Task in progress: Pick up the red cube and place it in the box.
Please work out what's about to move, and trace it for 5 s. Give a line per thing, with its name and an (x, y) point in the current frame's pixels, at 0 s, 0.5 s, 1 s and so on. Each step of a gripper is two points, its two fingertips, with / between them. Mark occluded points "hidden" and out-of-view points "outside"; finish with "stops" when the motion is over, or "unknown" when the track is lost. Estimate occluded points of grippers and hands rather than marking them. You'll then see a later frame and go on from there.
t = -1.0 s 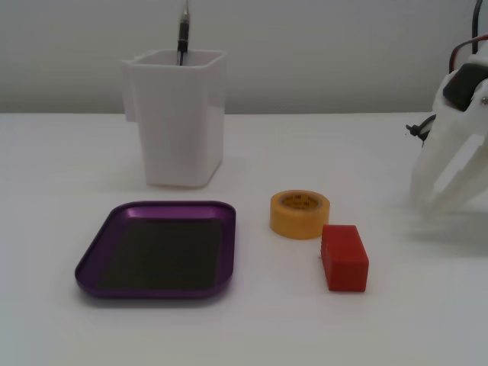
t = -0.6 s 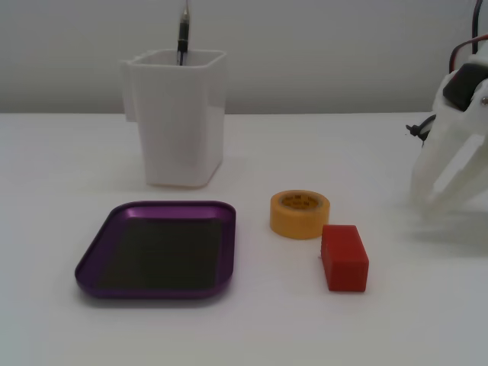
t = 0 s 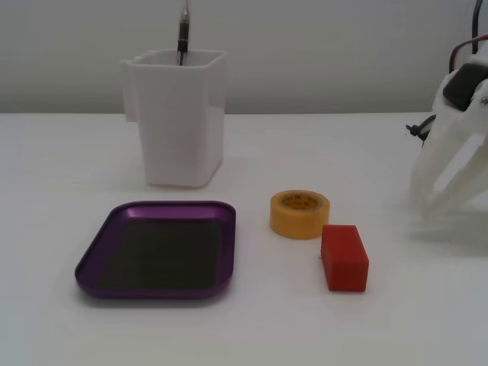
red cube: (344, 258) (344, 258) (344, 258) (344, 258) (344, 258) (349, 258) (351, 232) (259, 135) (156, 217) (152, 235) (149, 253)
gripper: (433, 229)/(433, 229) (420, 222)/(420, 222) (379, 126)/(374, 120) (389, 198)/(338, 188) (385, 238)/(328, 233) (381, 273)/(329, 267) (361, 258)/(347, 256) (244, 118)/(231, 110) (162, 228)/(149, 223) (161, 247)/(150, 243) (176, 236)/(140, 224)

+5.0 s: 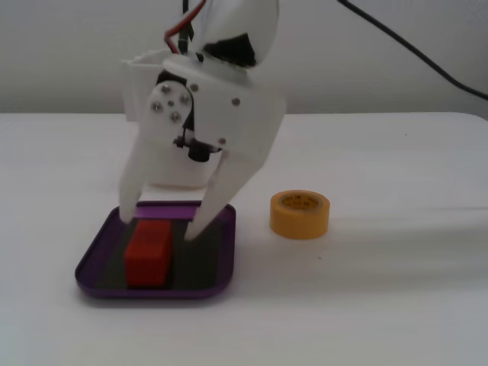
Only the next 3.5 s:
gripper: (176, 236)/(140, 224) outside (395, 31)/(353, 9) (422, 199)/(390, 181) (426, 242)/(398, 223) (442, 249)/(442, 249) stops

